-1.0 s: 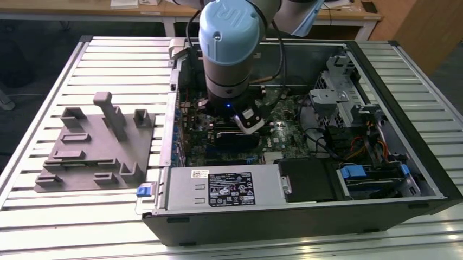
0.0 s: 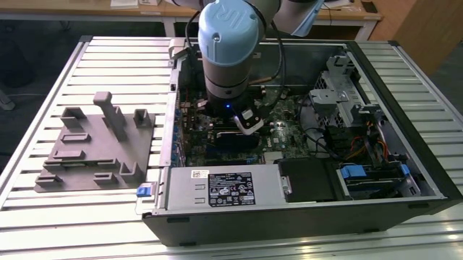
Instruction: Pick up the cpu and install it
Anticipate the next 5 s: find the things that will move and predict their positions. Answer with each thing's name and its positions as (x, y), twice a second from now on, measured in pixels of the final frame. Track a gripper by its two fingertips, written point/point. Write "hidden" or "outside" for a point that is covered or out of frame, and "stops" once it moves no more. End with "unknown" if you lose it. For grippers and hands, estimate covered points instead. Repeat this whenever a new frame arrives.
gripper: (227, 123)/(226, 123) (227, 122)/(226, 122) (227, 119)/(226, 119) (227, 115)/(227, 115) (227, 112)/(227, 112) (227, 115)/(227, 115) (229, 119)/(229, 119) (233, 119)/(233, 119) (237, 117)/(237, 117) (240, 115)/(240, 115) (242, 113)/(242, 113)

